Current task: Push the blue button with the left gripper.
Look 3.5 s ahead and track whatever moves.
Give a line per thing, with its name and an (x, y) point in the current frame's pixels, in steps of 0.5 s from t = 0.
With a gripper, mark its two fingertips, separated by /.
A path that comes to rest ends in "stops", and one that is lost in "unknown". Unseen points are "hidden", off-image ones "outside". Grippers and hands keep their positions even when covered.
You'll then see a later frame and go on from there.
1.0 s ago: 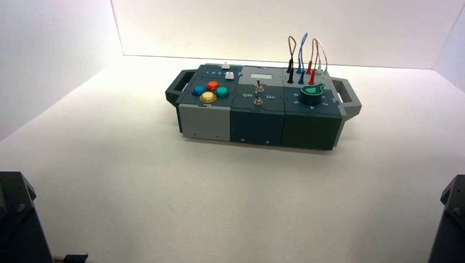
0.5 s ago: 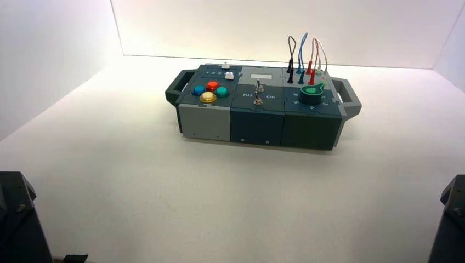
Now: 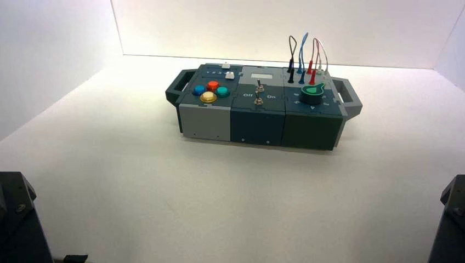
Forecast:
robot's left gripper: outside outside (162, 39)/(162, 39) (177, 57)/(177, 57) (186, 65)/(186, 65) (192, 74)/(192, 74) (195, 80)/(195, 80) (196, 84)/(196, 84)

